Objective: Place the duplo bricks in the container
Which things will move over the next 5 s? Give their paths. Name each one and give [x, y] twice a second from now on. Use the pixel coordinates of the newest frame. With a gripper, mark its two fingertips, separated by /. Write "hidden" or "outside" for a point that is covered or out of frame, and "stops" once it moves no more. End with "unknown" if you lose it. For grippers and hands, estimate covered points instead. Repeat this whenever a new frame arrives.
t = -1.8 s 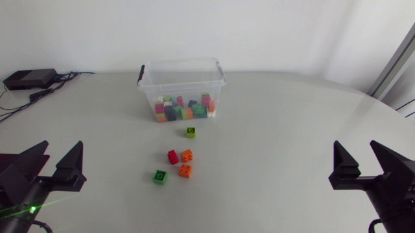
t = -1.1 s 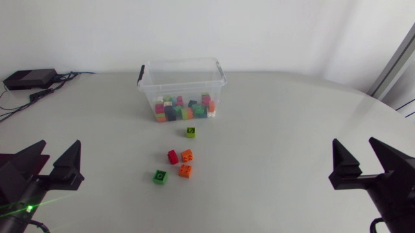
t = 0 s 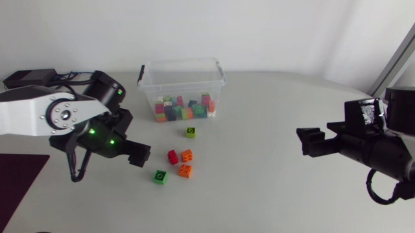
green duplo brick: [160, 177] [160, 177] [160, 177] [158, 174] [154, 143] [150, 112] [146, 89] [144, 78] [147, 69] [159, 64] [171, 79]
orange duplo brick: [185, 171] [185, 171] [185, 171] [185, 171] [185, 171] [185, 171] [186, 171] [188, 171] [192, 164] [200, 146] [205, 133]
robot's left gripper: [120, 155]/[146, 164] [139, 171]/[163, 180] [151, 177]/[171, 185] [154, 176]/[163, 178] [144, 145]/[152, 147] [142, 119]/[150, 121] [144, 84]/[152, 84] [141, 76]/[148, 77] [143, 70]/[150, 70] [160, 67]/[167, 67] [162, 55]/[171, 55]
robot's right gripper: [293, 134]/[325, 129] [270, 148]/[297, 138] [253, 155]/[278, 142] [233, 173]/[253, 154] [203, 187]/[217, 163] [191, 185]/[202, 161] [187, 187]/[197, 164] [184, 180]/[189, 167] [189, 177]/[193, 168] [198, 148]/[203, 140] [204, 143]/[209, 135]

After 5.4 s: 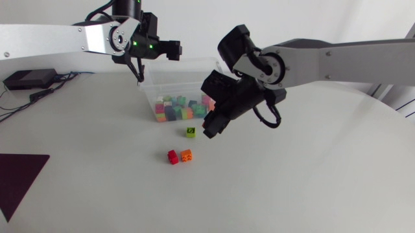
orange duplo brick: [207, 124] hidden hidden [192, 75] hidden hidden [186, 104] [186, 106] [186, 106] [186, 106] hidden
red duplo brick: [172, 157] [172, 157] [172, 157] [172, 157] [172, 157] [172, 157] [172, 157] [172, 157] [171, 156] [164, 149] [152, 133]
robot's left gripper: [160, 53]/[181, 55] [137, 61]/[162, 66] [136, 95]/[159, 107] [139, 117]/[159, 133] [139, 127]/[157, 144] [138, 128]/[156, 145] [153, 142]/[168, 161] [165, 152]/[176, 171] [169, 150]/[178, 166] [165, 149]/[168, 155] [149, 134]/[153, 140]
robot's right gripper: [205, 130]/[211, 123] [195, 89]/[203, 84] [190, 79]/[197, 74] [184, 74]/[191, 70] [179, 68]/[187, 64] [178, 69]/[196, 61] [205, 82]/[227, 72] [216, 123]/[235, 108] [210, 144]/[227, 127] [184, 164]/[204, 146] [179, 164]/[199, 150]

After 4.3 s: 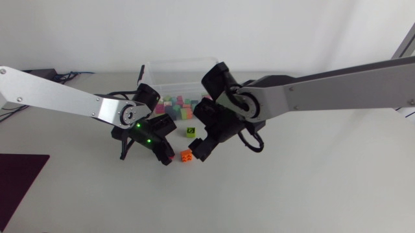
red duplo brick: [169, 155] [157, 139] [144, 123] [144, 100] [152, 75] [161, 77] [164, 93] [166, 100] [168, 101] stops
orange duplo brick: [187, 155] [187, 155] [187, 155] [192, 151] [203, 134] [209, 109] [211, 92] [208, 80] [202, 71] [196, 62] [191, 93]
robot's left gripper: [169, 151]/[173, 158] [157, 141]/[161, 147] [143, 120]/[148, 126] [142, 96]/[148, 100] [151, 73]/[158, 75] [161, 67]/[168, 69] [161, 63]/[178, 67] [148, 56]/[171, 62] [139, 82]/[162, 93] [137, 90]/[160, 101] [136, 92]/[159, 103]
robot's right gripper: [194, 156]/[212, 138] [179, 162]/[200, 147] [178, 161]/[196, 149] [185, 158]/[193, 153] [200, 136]/[209, 132] [206, 112]/[215, 109] [208, 98]/[218, 96] [204, 78]/[214, 76] [198, 70]/[207, 68] [192, 64]/[201, 62] [183, 57]/[201, 54]

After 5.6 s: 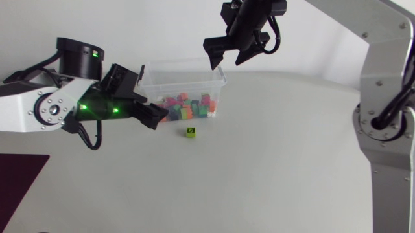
lime duplo brick: [191, 132] [191, 132] [191, 132] [191, 132] [192, 133] [186, 125] hidden hidden hidden [185, 99] [185, 99]
robot's left gripper: [148, 103]/[170, 116] [168, 123]/[186, 138] [182, 127]/[200, 140] [184, 131]/[203, 138] [189, 136]/[197, 138] [183, 138]/[191, 140] [176, 90]/[185, 92] [170, 70]/[179, 72] [170, 67]/[179, 69] [168, 62]/[186, 65] [147, 41]/[175, 47]
robot's right gripper: [211, 73]/[237, 68] [220, 104]/[245, 96] [226, 126]/[249, 118] [232, 132]/[255, 124] [236, 137]/[260, 128] [240, 139]/[264, 130] [244, 147]/[269, 136] [253, 143]/[280, 131] [267, 132]/[296, 119] [280, 129]/[312, 114] [310, 114]/[348, 100]

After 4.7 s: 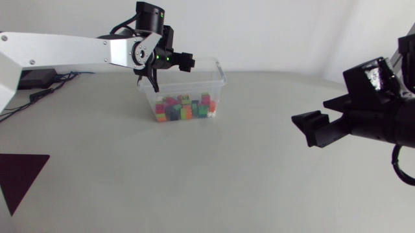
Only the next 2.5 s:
robot's left gripper: [167, 60]/[189, 65] [122, 32]/[154, 39] [87, 47]/[124, 54] [51, 72]/[92, 78] [32, 100]/[76, 104] [44, 129]/[82, 132]
robot's right gripper: [289, 123]/[322, 108] [316, 116]/[355, 102] [329, 122]/[371, 109] [340, 128]/[387, 116] [342, 132]/[389, 122] [329, 141]/[370, 137]

